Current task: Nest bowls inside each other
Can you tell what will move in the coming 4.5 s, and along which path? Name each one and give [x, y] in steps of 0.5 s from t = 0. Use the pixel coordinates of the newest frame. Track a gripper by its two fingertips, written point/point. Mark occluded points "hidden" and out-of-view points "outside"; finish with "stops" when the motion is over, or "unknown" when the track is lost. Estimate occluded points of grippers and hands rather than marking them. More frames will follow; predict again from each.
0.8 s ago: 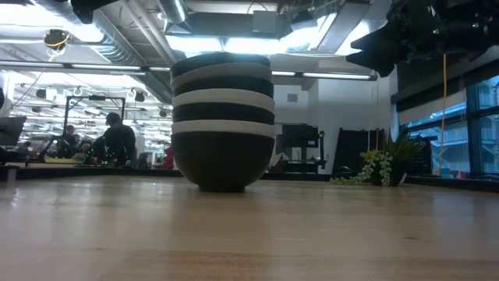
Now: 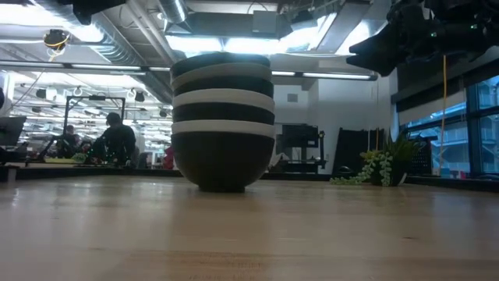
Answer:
robot's left gripper: [127, 0]/outside [136, 26]/[132, 14] [122, 18]/[116, 5] [122, 20]/[114, 6] [128, 55]/[125, 47] [128, 73]/[129, 69] stops
robot's right gripper: [350, 52]/[347, 62] [349, 55]/[347, 65] [357, 43]/[348, 56] [359, 49]/[352, 60] [355, 79]/[359, 89] [356, 90]/[361, 100] stops

